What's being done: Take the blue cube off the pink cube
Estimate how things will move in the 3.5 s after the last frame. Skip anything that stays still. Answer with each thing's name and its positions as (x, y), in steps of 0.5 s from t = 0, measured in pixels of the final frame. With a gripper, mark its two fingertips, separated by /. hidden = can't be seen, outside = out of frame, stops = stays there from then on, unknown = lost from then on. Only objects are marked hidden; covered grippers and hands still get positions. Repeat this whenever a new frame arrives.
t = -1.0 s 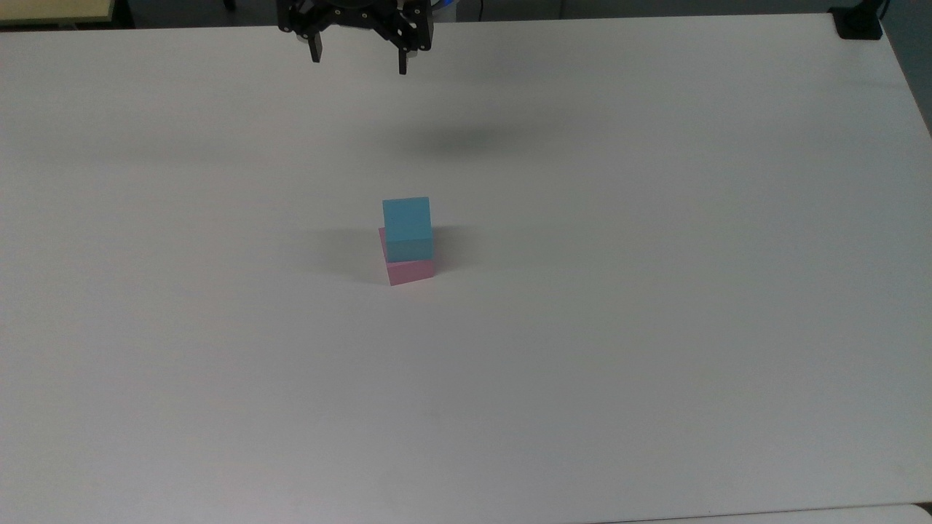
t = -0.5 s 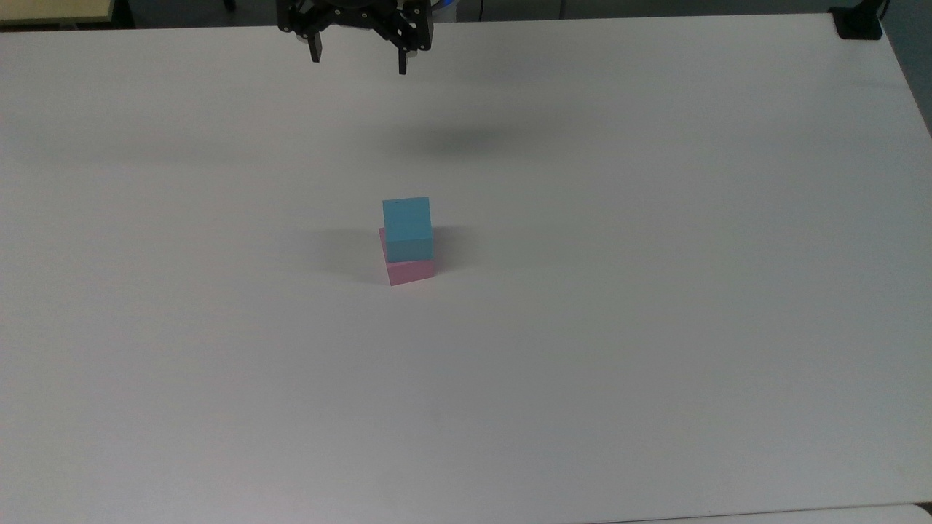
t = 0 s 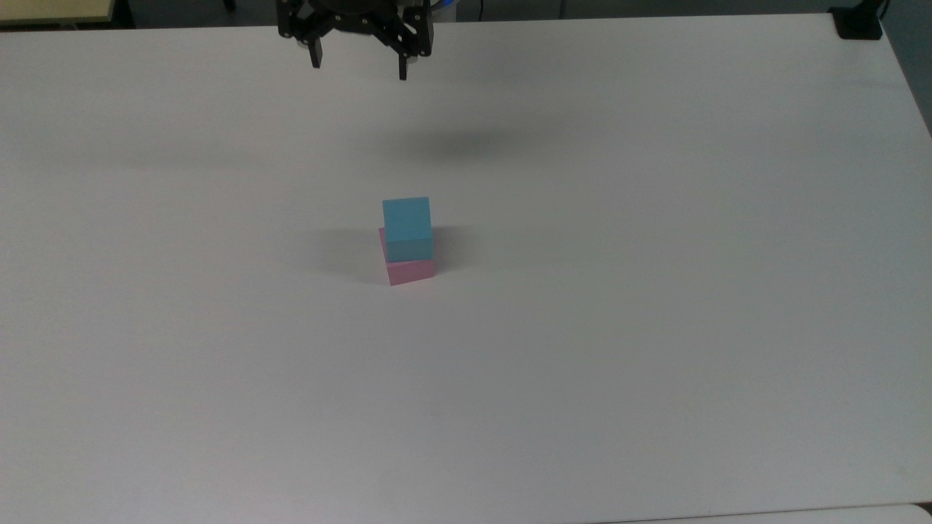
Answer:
blue cube: (408, 230) (408, 230) (409, 230) (414, 230) (457, 217) (546, 212) (562, 227) (562, 229)
black two-finger gripper: (316, 67)/(403, 80) (335, 176)/(414, 185) (365, 228)/(435, 228) (386, 234)/(438, 227) (433, 223)/(481, 213) (527, 218)/(571, 207) (532, 226)/(582, 216) (494, 206)/(564, 204)

